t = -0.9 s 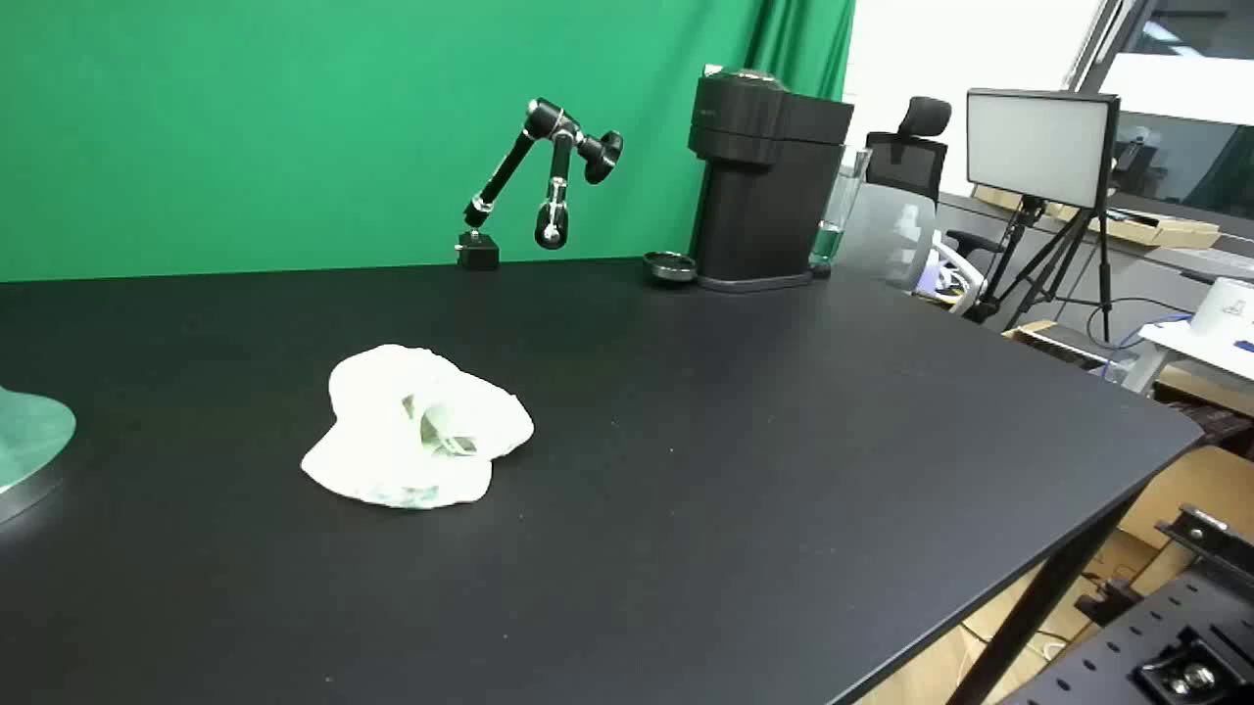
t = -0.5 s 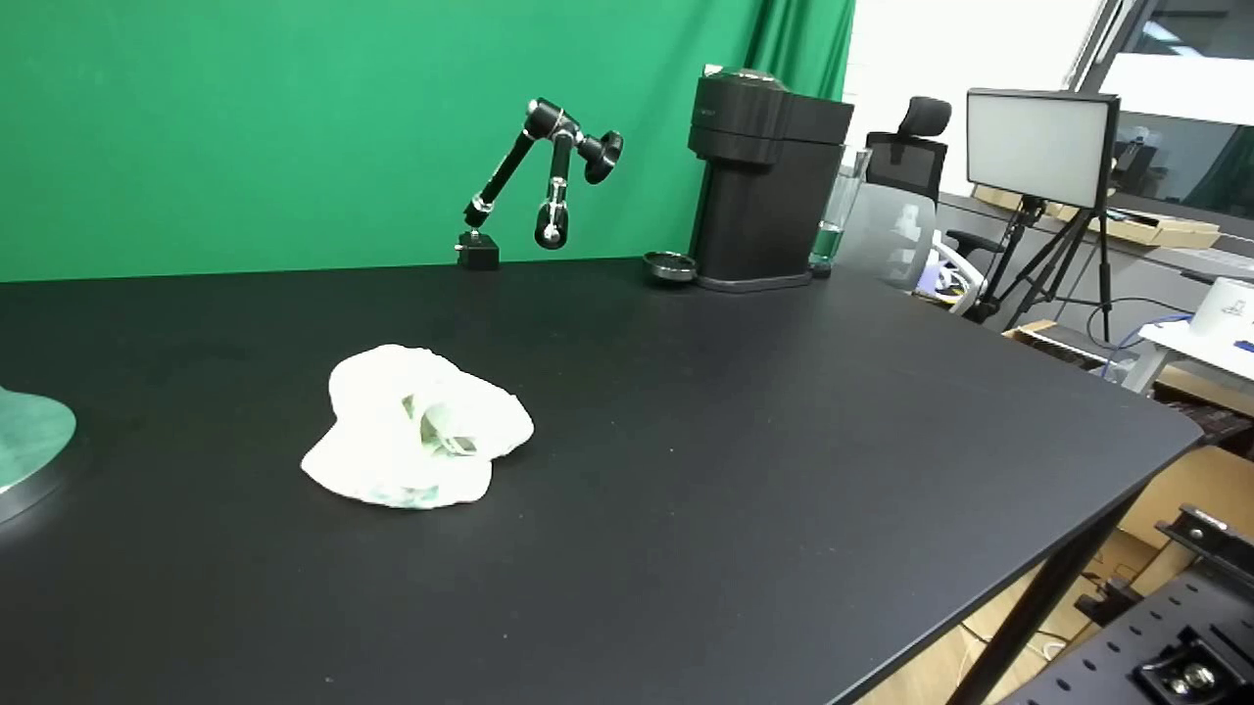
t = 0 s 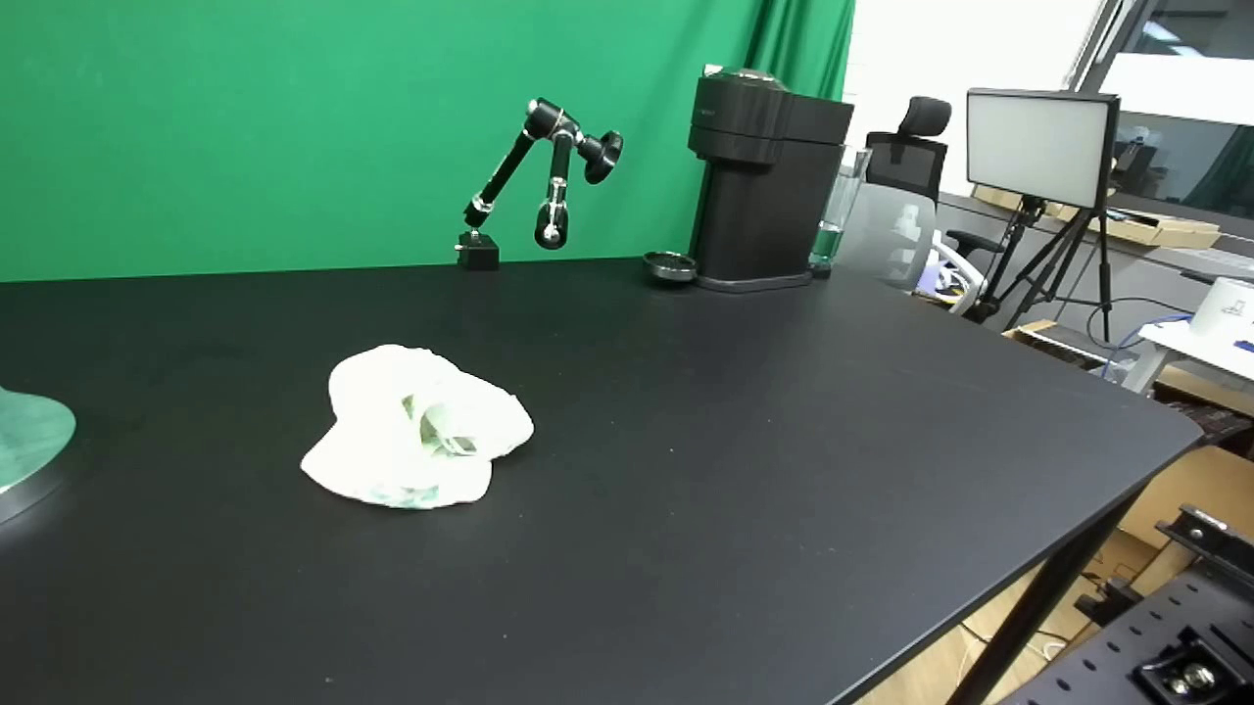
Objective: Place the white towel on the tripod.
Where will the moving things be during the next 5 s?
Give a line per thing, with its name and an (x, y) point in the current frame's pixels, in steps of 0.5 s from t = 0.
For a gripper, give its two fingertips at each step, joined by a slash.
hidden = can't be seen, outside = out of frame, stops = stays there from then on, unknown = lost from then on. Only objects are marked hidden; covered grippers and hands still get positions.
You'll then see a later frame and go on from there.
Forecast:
white towel: (413, 431) (413, 431) (413, 431) (413, 431) (413, 431) (413, 431) (413, 431) (412, 433) (409, 433) (411, 400) (443, 308)
gripper: outside outside (736, 95)/(671, 105) (652, 204)/(580, 218) (643, 210)/(570, 231) (577, 267)/(508, 321) (538, 325)/(472, 387) (494, 373)/(440, 422) (459, 409)/(442, 424) (442, 367)/(440, 368) (466, 226)/(464, 227)

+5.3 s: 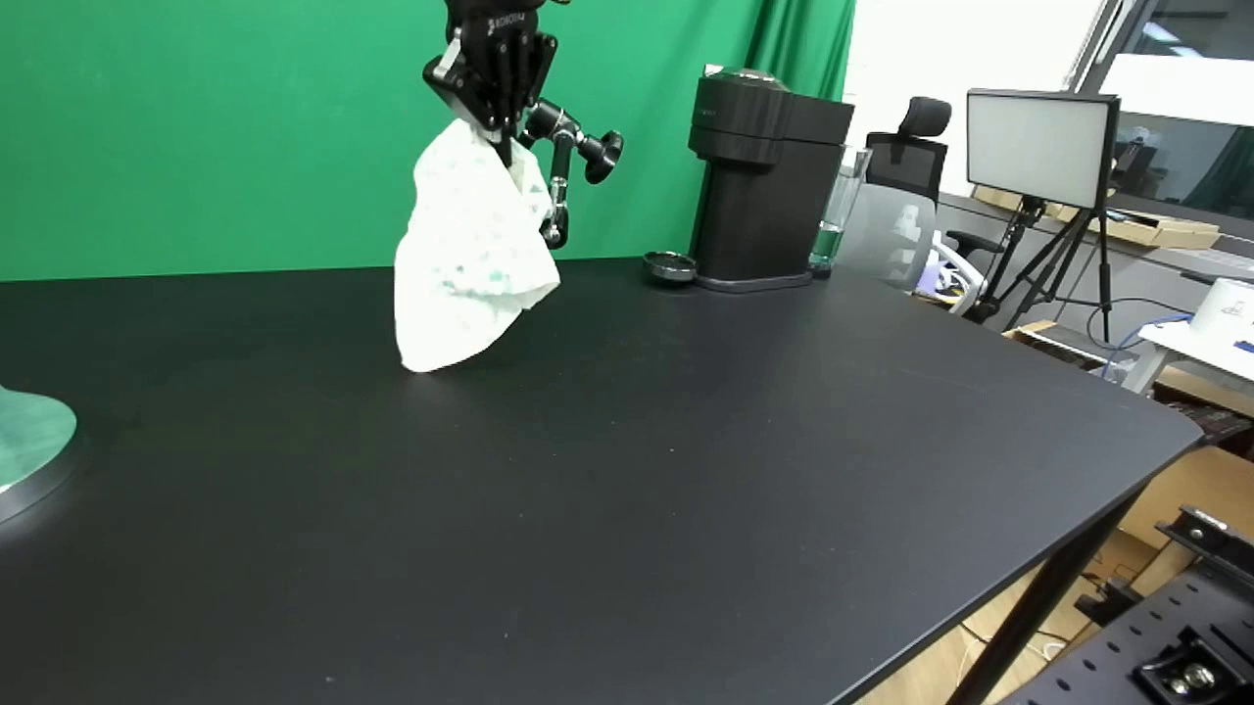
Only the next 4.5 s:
white towel: (470, 247) (516, 192) (560, 186) (569, 203) (578, 220) (581, 235) (573, 247) (562, 251) (549, 261) (546, 260)
gripper: (500, 161)/(498, 162) (567, 111)/(566, 112) (622, 99)/(620, 100) (640, 131)/(638, 132) (662, 157)/(660, 158) (657, 174)/(655, 175) (637, 172)/(622, 180) (646, 126)/(594, 150) (649, 77)/(575, 106) (586, 85)/(505, 105)

